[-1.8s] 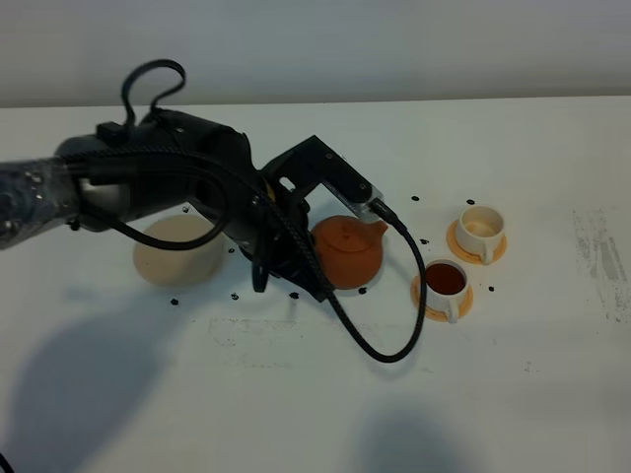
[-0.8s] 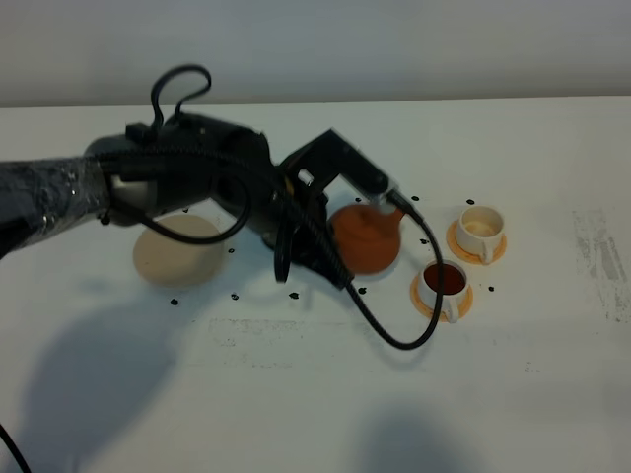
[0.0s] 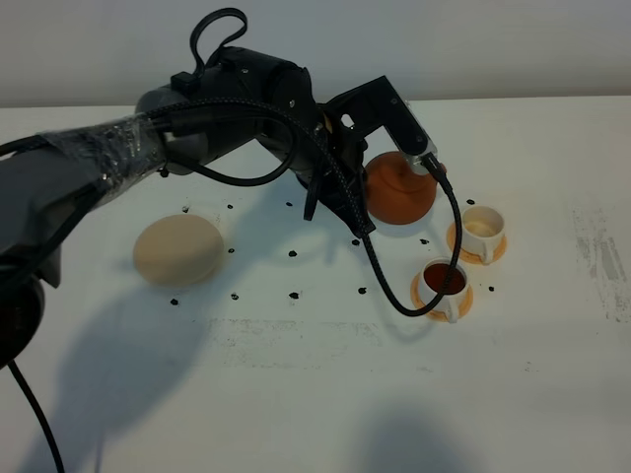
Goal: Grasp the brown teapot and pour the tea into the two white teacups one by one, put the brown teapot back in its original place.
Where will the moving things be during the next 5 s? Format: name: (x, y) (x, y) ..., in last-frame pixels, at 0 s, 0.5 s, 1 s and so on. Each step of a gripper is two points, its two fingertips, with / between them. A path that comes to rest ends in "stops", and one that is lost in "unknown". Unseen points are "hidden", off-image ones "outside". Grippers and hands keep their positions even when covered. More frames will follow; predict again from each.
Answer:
brown teapot: (398, 188) (405, 193) (417, 181) (433, 170) (432, 172) (432, 175) (434, 175) (430, 172) (430, 168) (436, 167) (440, 165)
black robot gripper: (358, 195)/(365, 206) (362, 189)/(366, 201) (375, 171)/(377, 183) (392, 159)/(393, 171) (392, 157)/(392, 169) (394, 156)/(393, 167) (399, 152)/(396, 164) (398, 148)/(394, 159) (400, 144)/(396, 155) (406, 143)/(401, 154) (410, 142)/(405, 153)

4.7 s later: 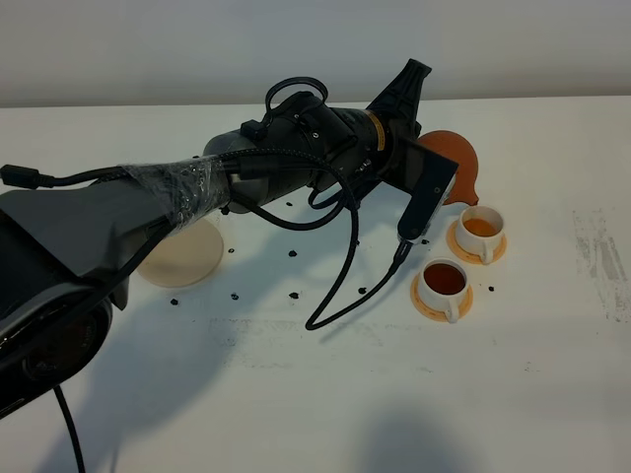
brown teapot: (441, 167) (439, 164) (451, 161) (450, 160) (450, 158) (449, 157) (452, 154) (450, 167) (452, 169) (456, 165) (458, 160)
black robot gripper: (410, 143)/(405, 154) (410, 141)/(405, 152) (422, 137)/(416, 148) (422, 136)/(416, 146) (421, 134)/(415, 144) (421, 133)/(415, 143) (424, 130)/(419, 139) (424, 143)/(418, 152) (426, 144)/(421, 154) (430, 140)/(424, 150) (432, 136)/(426, 146)

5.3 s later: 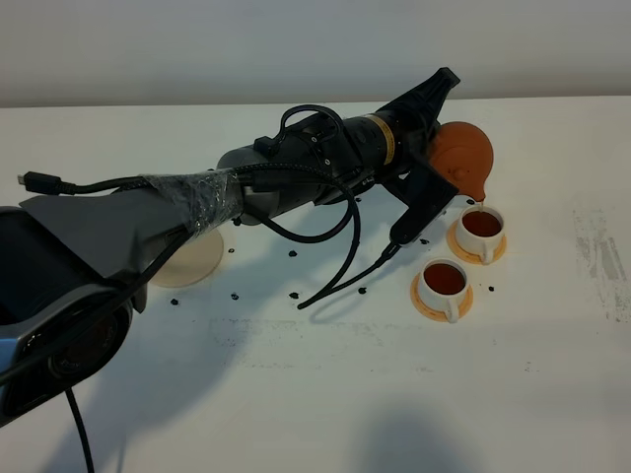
brown teapot: (456, 157) (449, 158) (441, 159) (415, 160) (397, 181) (393, 203) (369, 199) (288, 196) (196, 226) (163, 232) (166, 236)
black robot gripper: (431, 133)/(425, 143) (420, 136)/(415, 146) (406, 139)/(404, 151) (375, 157)/(378, 169) (358, 190)/(365, 201) (355, 215)/(363, 224) (332, 214)/(340, 223) (251, 218)/(260, 226) (161, 254)/(171, 262) (130, 262)/(141, 269) (133, 265)/(144, 272)

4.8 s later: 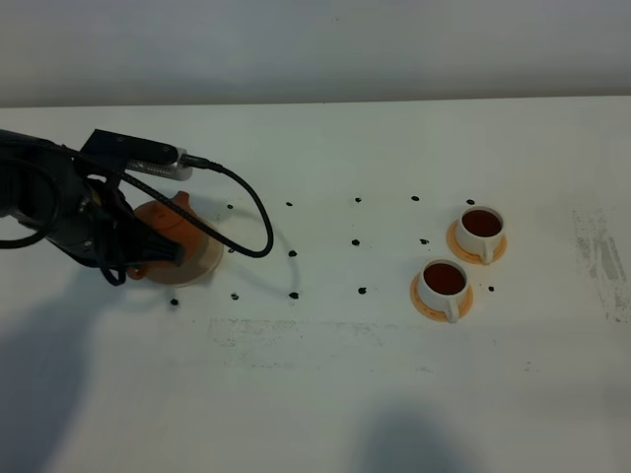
black robot gripper: (133, 265)/(144, 272) (133, 266)/(144, 273) (132, 271)/(143, 278) (127, 273)/(148, 282) (98, 280)/(140, 290) (39, 310)/(85, 314) outside outside outside outside outside

